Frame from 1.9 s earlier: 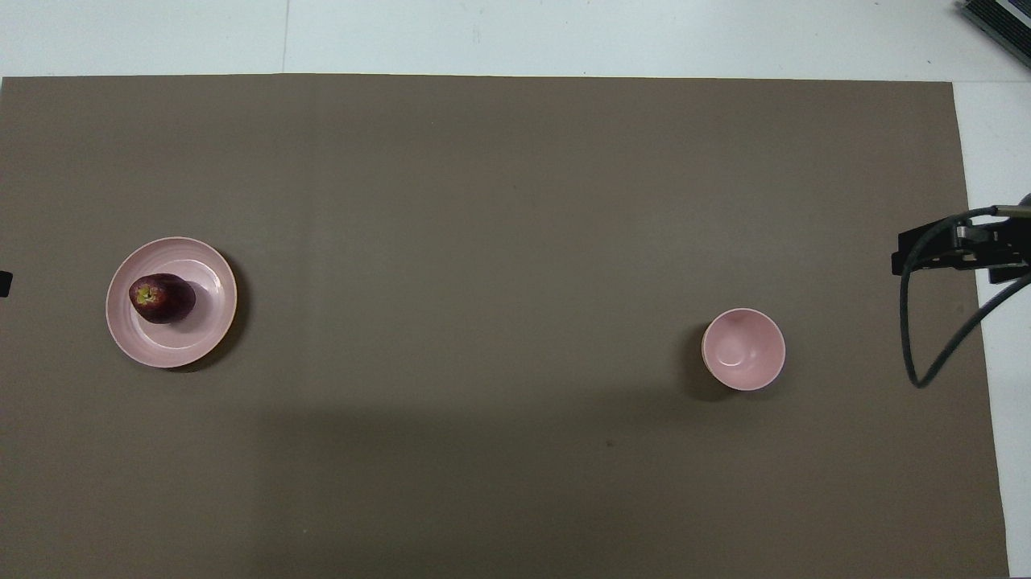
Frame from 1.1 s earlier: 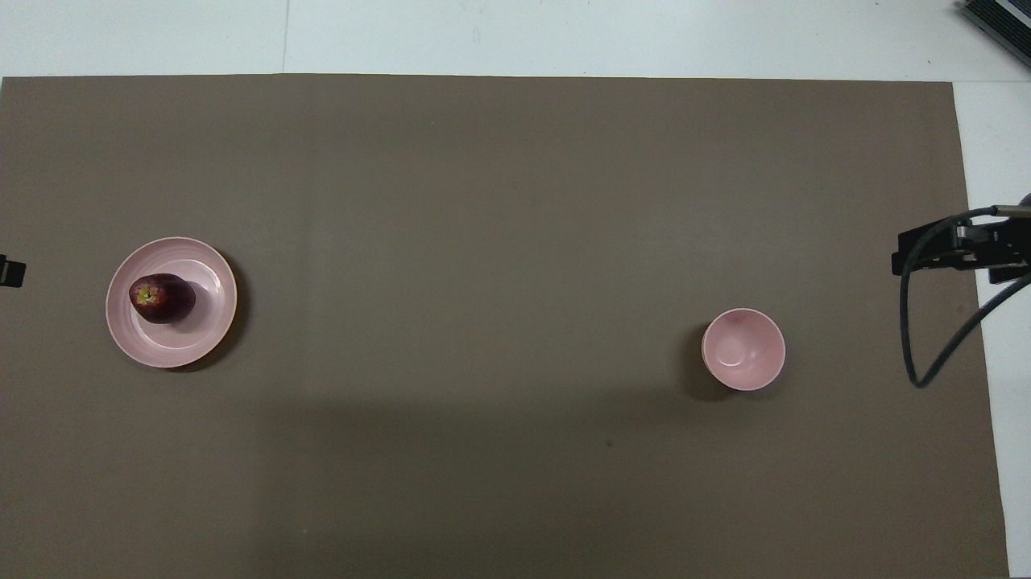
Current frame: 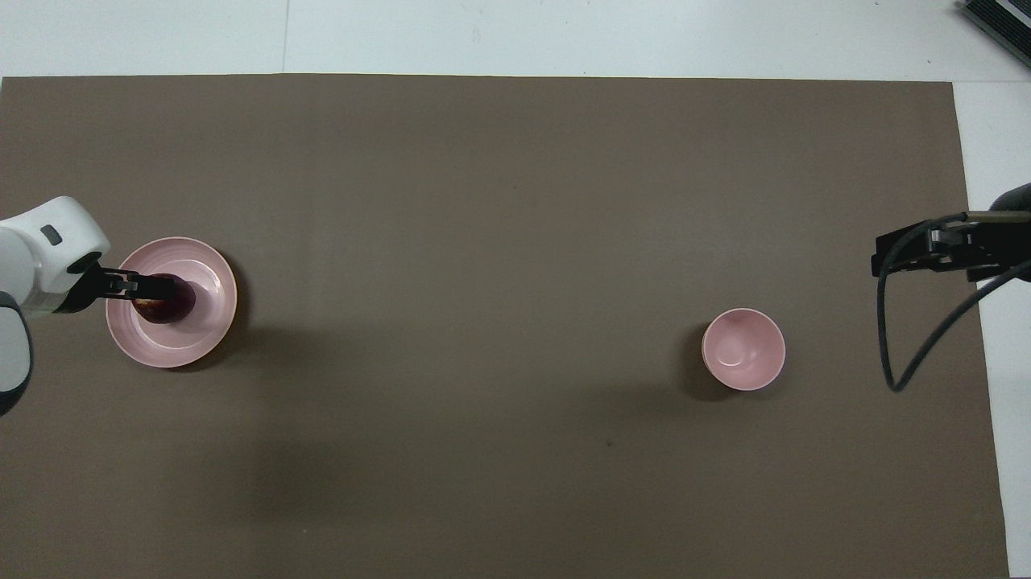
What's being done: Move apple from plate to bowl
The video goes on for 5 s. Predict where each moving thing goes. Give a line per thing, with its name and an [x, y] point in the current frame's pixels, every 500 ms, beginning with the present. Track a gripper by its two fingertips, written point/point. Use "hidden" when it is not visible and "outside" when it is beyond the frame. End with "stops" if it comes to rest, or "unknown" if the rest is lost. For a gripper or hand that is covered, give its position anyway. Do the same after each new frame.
dark red apple: [161, 298] [161, 298] [151, 300] [148, 300] [153, 291] [200, 292] [264, 283] [329, 273] [380, 265] [388, 272] [396, 279]
robot's left gripper: [162, 284]/[94, 277] [179, 281]/[120, 276] [158, 284]/[117, 280] [155, 285]/[114, 280] [156, 272]/[114, 267] [206, 271]/[168, 269] [332, 261]/[301, 267] [381, 236]/[349, 247] [381, 236]/[349, 248] [388, 244]/[356, 255] [400, 251]/[368, 261]
robot's right gripper: [968, 271]/[879, 266] [888, 279]/[808, 278] [812, 282]/[740, 280] [716, 302]/[652, 281] [637, 310]/[580, 272] [574, 313]/[526, 261] [466, 327]/[429, 263] [435, 329]/[406, 264] [437, 319]/[414, 252] [430, 298]/[413, 228] [400, 311]/[386, 245]

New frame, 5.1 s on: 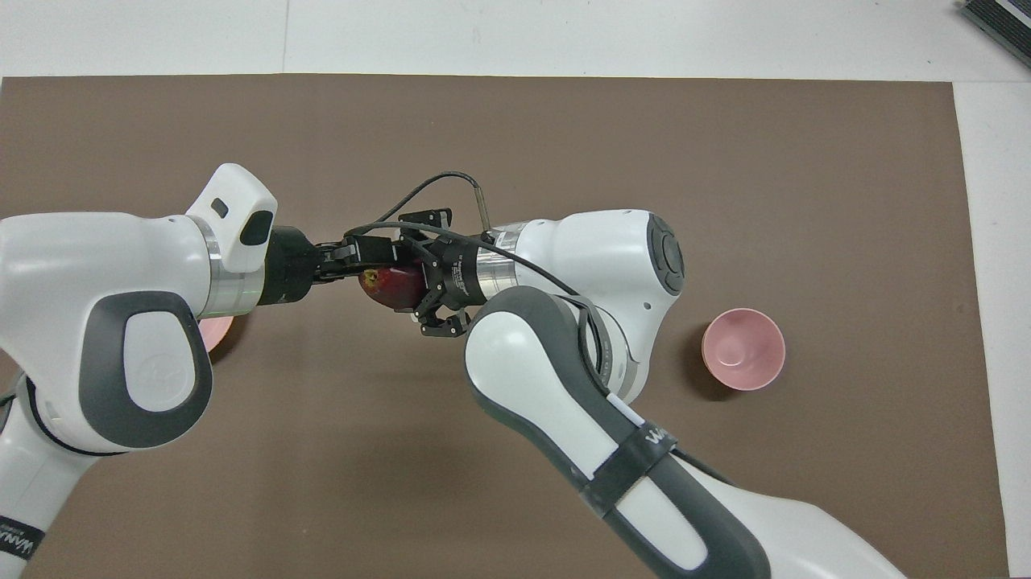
dark red apple: [398, 280] [404, 277] [482, 246] [554, 241] [633, 240] [705, 254] [732, 313] [734, 337] [741, 343] stops
robot's left gripper: [400, 251]/[367, 261] [403, 250]/[368, 261] [387, 258]/[331, 266] [284, 242]/[213, 235] [173, 241]/[81, 233] [109, 267]/[8, 260] [75, 283]/outside [70, 290]/outside stops
robot's right gripper: [399, 305]/[387, 248] [405, 302]/[393, 249] [483, 271]/[468, 221] [567, 257]/[535, 216] [645, 240]/[600, 222] [738, 245]/[689, 247] [753, 311]/[709, 317] [750, 329]/[705, 335] [790, 306]/[726, 314] [868, 277]/[794, 280] [930, 291]/[848, 290]

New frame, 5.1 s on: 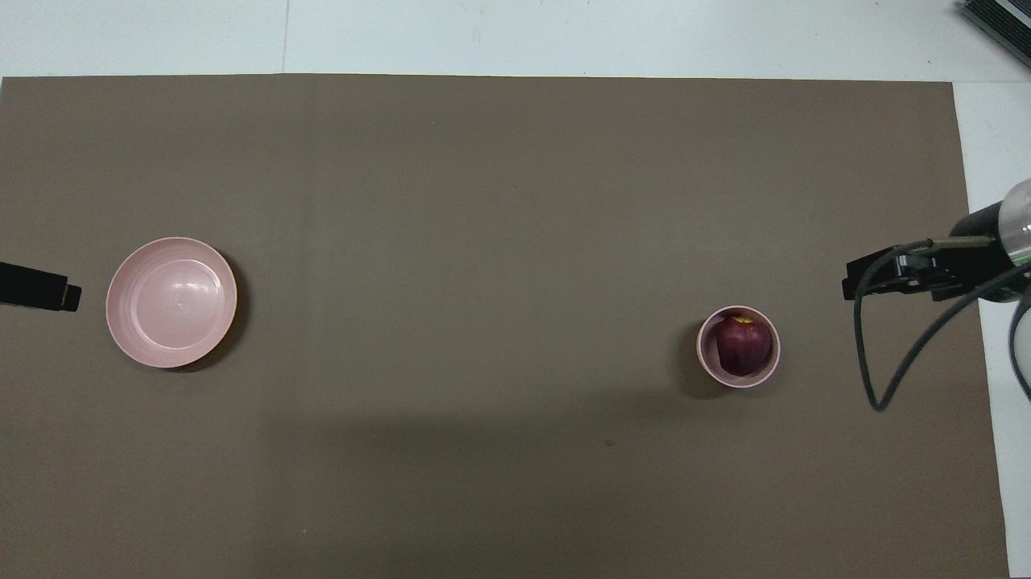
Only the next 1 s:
robot's right gripper: [940, 295]/[856, 293] [968, 282]/[880, 280] [963, 271]/[876, 269]

